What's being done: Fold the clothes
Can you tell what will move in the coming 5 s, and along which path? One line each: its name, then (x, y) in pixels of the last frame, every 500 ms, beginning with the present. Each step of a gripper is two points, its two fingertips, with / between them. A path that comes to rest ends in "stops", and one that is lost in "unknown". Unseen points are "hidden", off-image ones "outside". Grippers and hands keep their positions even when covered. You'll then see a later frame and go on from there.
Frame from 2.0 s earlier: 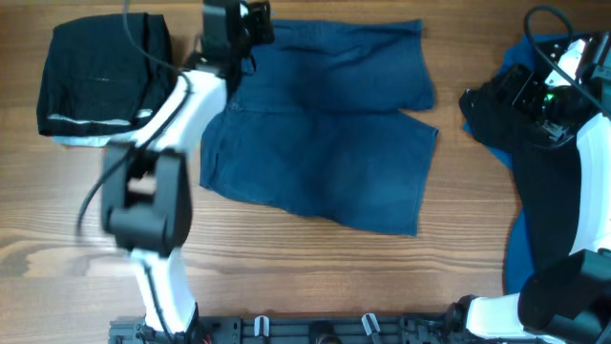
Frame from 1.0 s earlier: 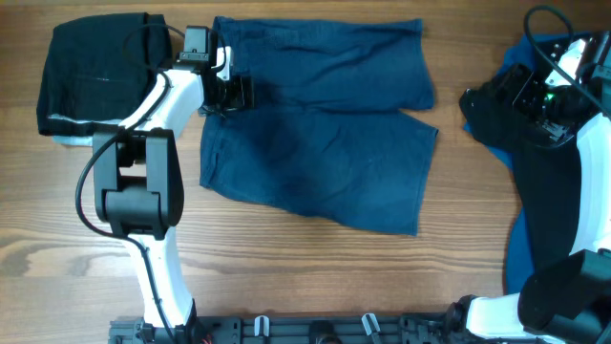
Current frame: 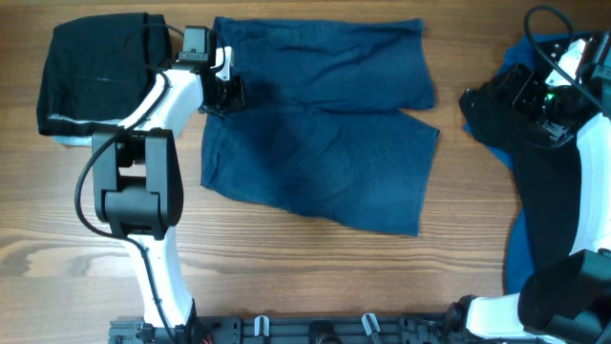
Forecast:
robot's left gripper: (236, 104)/(246, 102) (225, 98)/(250, 95) (226, 97)/(255, 95) (238, 100)/(253, 99) (245, 98)/(245, 98) (231, 92)/(231, 92) (219, 110)/(219, 110) (183, 110)/(192, 106) (159, 121)/(199, 99) stops
robot's right gripper: (491, 87)/(530, 113) (491, 87)/(530, 113) (491, 87)/(530, 113) (491, 87)/(530, 113) (491, 87)/(530, 113) (491, 87)/(530, 113) (491, 87)/(530, 113) (495, 80)/(530, 105) (411, 74)/(411, 74) (408, 95)/(408, 95) (428, 103)/(456, 107)

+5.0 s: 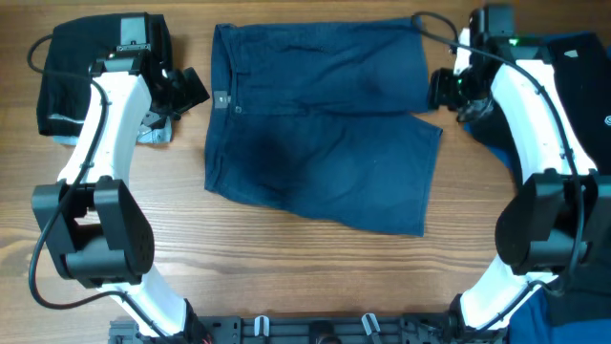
robot's left gripper: (159, 121)/(199, 99) (159, 121)/(199, 99) (159, 121)/(199, 99) (159, 121)/(199, 99) (178, 132)/(216, 112) (216, 157)/(229, 151) (224, 158)/(230, 155) (225, 162)/(239, 155) (222, 159)/(244, 148) (226, 156)/(246, 149) (231, 156)/(242, 153)
robot's right gripper: (428, 103)/(456, 107) (425, 132)/(441, 137) (433, 125)/(443, 129) (458, 122)/(467, 125) (434, 163)/(454, 174) (429, 161)/(449, 172) (428, 160)/(449, 171) stops

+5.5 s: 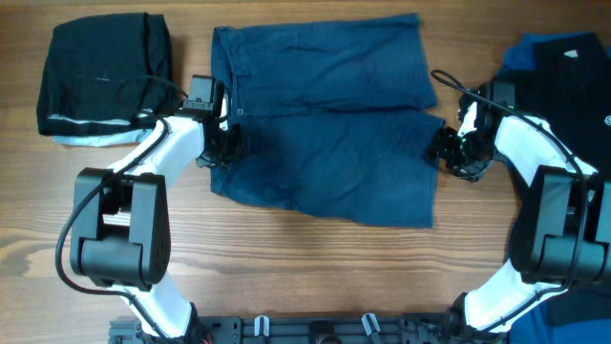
blue shorts: (326, 119) (321, 124) (316, 129) (312, 133) (312, 133) (312, 133) (317, 135) (322, 138) (322, 138) (322, 138) (328, 135)
robot's left gripper: (233, 156)/(238, 154) (235, 157)/(235, 157) (222, 158)/(222, 158) (213, 177)/(217, 175) (212, 113)/(213, 113) (224, 120)/(225, 120) (225, 120)/(225, 119) (226, 117)/(228, 116) (230, 120)/(230, 120) stops
robot's right gripper: (425, 157)/(450, 170) (425, 157)/(450, 170) (425, 157)/(450, 170) (425, 157)/(450, 170) (431, 80)/(431, 80) (375, 86)/(375, 86) (412, 112)/(412, 112) (427, 120)/(427, 120) (384, 114)/(384, 114) (336, 105)/(336, 105) (348, 111)/(349, 111)

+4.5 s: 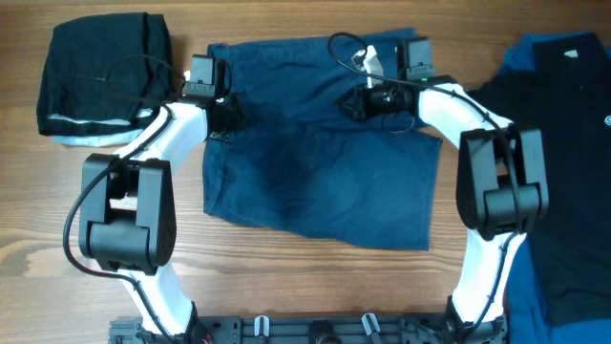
blue shorts: (322, 138) (328, 135) (333, 134) stops
robot's left gripper: (230, 120)/(230, 120) (230, 120)/(230, 120) (231, 114)/(237, 111) (237, 118)/(248, 113) (249, 120)/(253, 118) (247, 128)/(253, 125) (249, 126)/(249, 126) (231, 112)/(244, 107) (241, 108)/(253, 104) (241, 109)/(254, 105) (247, 110)/(257, 107)
robot's right gripper: (336, 105)/(336, 105) (348, 111)/(349, 111) (357, 108)/(357, 108) stops

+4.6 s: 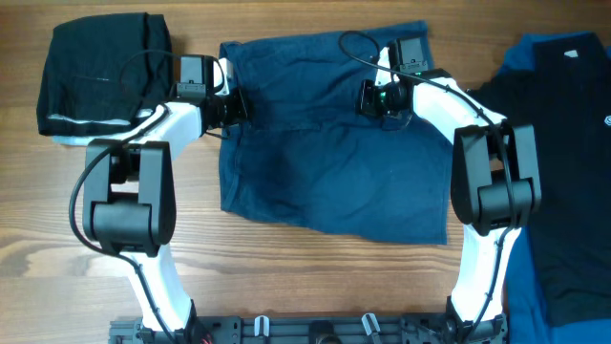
blue shorts: (335, 133) (335, 133) (335, 133) (332, 134) (319, 134) (318, 134) (333, 133) (319, 135) (317, 144) (319, 147) (320, 150)
robot's left gripper: (242, 110)/(254, 106) (248, 111)/(258, 107) (258, 112)/(260, 111) (250, 112)/(250, 112) (231, 115)/(231, 115) (230, 116)/(230, 116) (250, 119)/(250, 119) (230, 117)/(230, 117) (231, 118)/(231, 118) (208, 119)/(238, 117) (239, 56)/(240, 56)
robot's right gripper: (358, 107)/(359, 107) (359, 107)/(359, 107) (359, 107)/(359, 107) (358, 96)/(380, 98) (388, 62)/(414, 63) (426, 86)/(430, 86) (414, 85)/(414, 85) (417, 109)/(417, 109) (422, 131)/(423, 131) (431, 134)/(431, 135) (426, 49)/(426, 49)

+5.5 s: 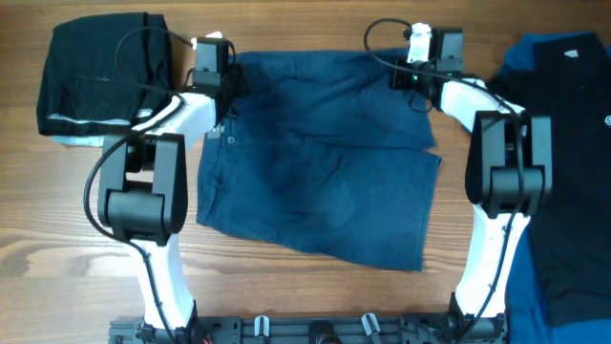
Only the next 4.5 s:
robot's left gripper: (236, 77)/(236, 77) (234, 82)/(234, 82) (213, 55)/(213, 55) (221, 61)/(221, 61) (192, 105)/(192, 105) (204, 186)/(204, 186) (200, 196)/(214, 191) stops
robot's right gripper: (389, 66)/(389, 66) (408, 45)/(408, 45) (450, 2)/(453, 2) (394, 88)/(394, 88) (423, 131)/(423, 131) (427, 227)/(428, 228) (410, 266)/(425, 278) (404, 255)/(421, 272) (395, 257)/(410, 277) (405, 248)/(421, 265)

